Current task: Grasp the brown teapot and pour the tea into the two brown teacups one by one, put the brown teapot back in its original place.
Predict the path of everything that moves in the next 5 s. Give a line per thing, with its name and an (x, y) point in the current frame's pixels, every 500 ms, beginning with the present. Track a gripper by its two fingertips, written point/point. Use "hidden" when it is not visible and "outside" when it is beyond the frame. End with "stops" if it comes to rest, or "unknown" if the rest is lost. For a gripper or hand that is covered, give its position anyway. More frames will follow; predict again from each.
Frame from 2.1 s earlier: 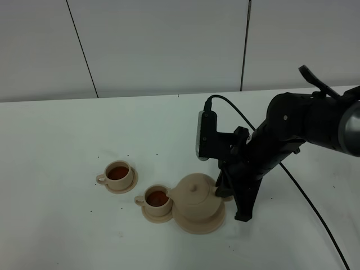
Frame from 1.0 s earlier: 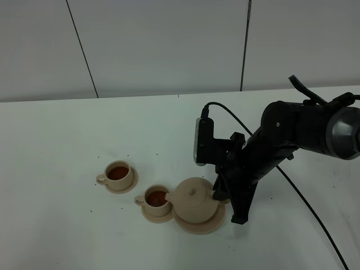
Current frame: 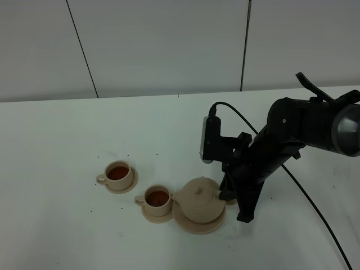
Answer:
black robot gripper: (221, 197)/(222, 190) (218, 197)/(218, 190) (218, 197)/(218, 190) (217, 197)/(218, 189) (218, 197)/(218, 190) (217, 197)/(218, 190) (215, 198)/(216, 190) (214, 199)/(215, 191) (214, 198)/(216, 191) (215, 196)/(216, 188) (214, 194)/(216, 186)

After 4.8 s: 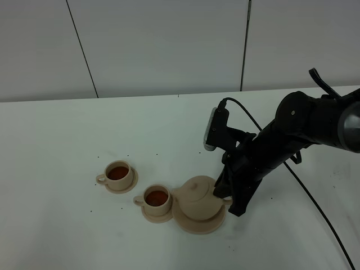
brown teapot: (200, 198) (198, 198) (196, 199) (195, 201) (199, 203) (202, 204) stops
black robot gripper: (215, 194)/(217, 186) (213, 194)/(215, 186) (211, 195)/(213, 187) (210, 198)/(212, 190) (212, 199)/(214, 190) (213, 201)/(215, 190) (212, 199)/(215, 183) (211, 181)/(215, 166) (213, 142)/(221, 127) (221, 91)/(233, 76) (263, 45)/(279, 31)

